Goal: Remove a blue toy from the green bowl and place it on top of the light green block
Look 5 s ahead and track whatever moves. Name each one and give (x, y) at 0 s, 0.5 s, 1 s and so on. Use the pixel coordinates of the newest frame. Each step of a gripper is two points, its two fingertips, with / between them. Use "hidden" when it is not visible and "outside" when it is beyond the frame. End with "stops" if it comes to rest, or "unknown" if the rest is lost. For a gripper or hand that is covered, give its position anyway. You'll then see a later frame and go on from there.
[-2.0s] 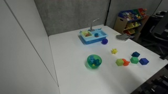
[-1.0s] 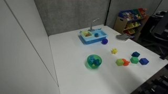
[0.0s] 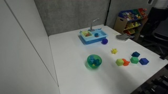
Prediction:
gripper: (148, 36)/(141, 40) (131, 36)/(124, 40) (118, 42)/(112, 45) (118, 42)/(112, 46) (113, 46)/(107, 50) (106, 48)/(100, 52) (103, 53)/(97, 57) (102, 57)/(97, 61) (100, 59)/(95, 63) (100, 59)/(95, 64) (100, 60)/(95, 64)

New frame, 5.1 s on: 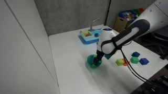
dark teal toy: (97, 62) (96, 57) (95, 52) (102, 49) (114, 48) (121, 51) (125, 56) (126, 58) (124, 56) (122, 56) (122, 57)
gripper: (100, 61)/(96, 64) (98, 61)/(96, 63) (96, 54)/(94, 55) (103, 45)/(101, 45) (116, 45)/(114, 46) (126, 52)/(124, 52) (128, 58)/(127, 58) (129, 59)/(127, 60) (126, 56)/(125, 57) (124, 56)/(123, 57) (123, 54)/(120, 56)

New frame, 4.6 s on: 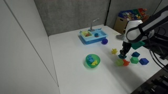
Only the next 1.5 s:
gripper: (124, 57)/(123, 57) (123, 53)/(119, 55) (127, 47)/(121, 50) (135, 42)/(128, 45)

